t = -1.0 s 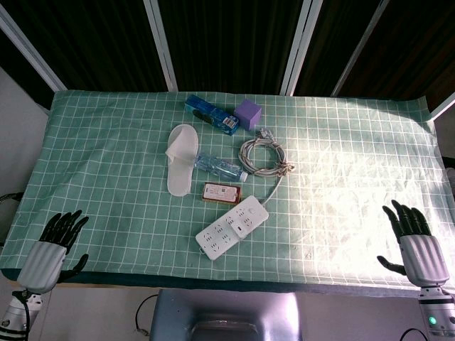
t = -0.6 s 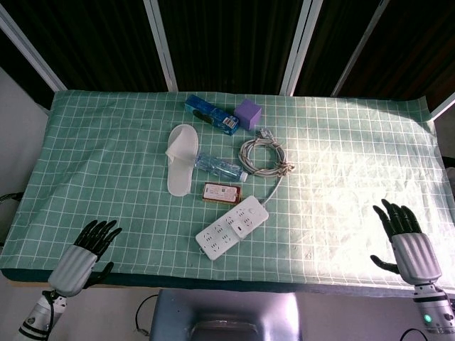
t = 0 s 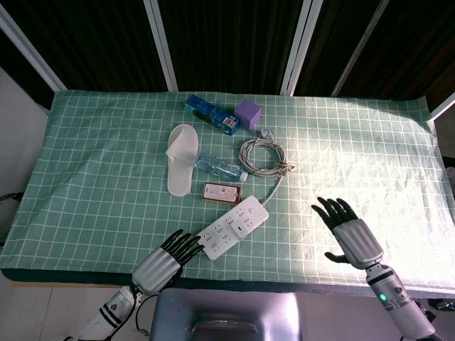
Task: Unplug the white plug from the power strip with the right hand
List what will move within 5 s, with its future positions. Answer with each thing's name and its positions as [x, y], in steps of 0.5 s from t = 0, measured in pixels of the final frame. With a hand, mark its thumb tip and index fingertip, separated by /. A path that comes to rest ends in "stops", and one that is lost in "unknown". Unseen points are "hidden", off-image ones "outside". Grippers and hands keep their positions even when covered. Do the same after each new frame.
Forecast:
left robot hand: [181, 269]/[204, 247] [207, 264]/[230, 244] [212, 261]/[232, 242] [209, 261]/[229, 243] [210, 264]/[230, 246] [209, 264]/[229, 246] [208, 264]/[229, 245] [206, 263]/[227, 244] stops
right robot hand: [325, 254]/[311, 206] [310, 255]/[293, 208] [302, 256]/[283, 210] [283, 253]/[260, 211] [269, 247]/[243, 210] [262, 246]/[235, 213] [252, 245]/[228, 215] [245, 243]/[225, 218] [241, 240]/[224, 219] [239, 238]/[223, 219] [237, 237]/[221, 218]

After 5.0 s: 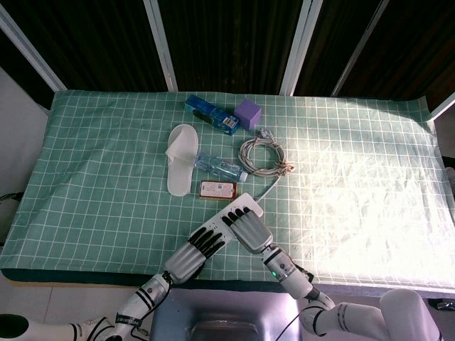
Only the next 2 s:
white plug: [231, 226] [230, 227] [257, 224] [290, 235] [293, 240]
left robot hand: [204, 263]/[225, 243] [205, 263]/[225, 243] [203, 261]/[223, 242] [205, 259]/[225, 239] [193, 251]/[213, 230]
right robot hand: [237, 237]/[221, 218] [234, 237]/[221, 217] [259, 234]/[247, 212] [291, 242]/[281, 223] [301, 242]/[286, 218]

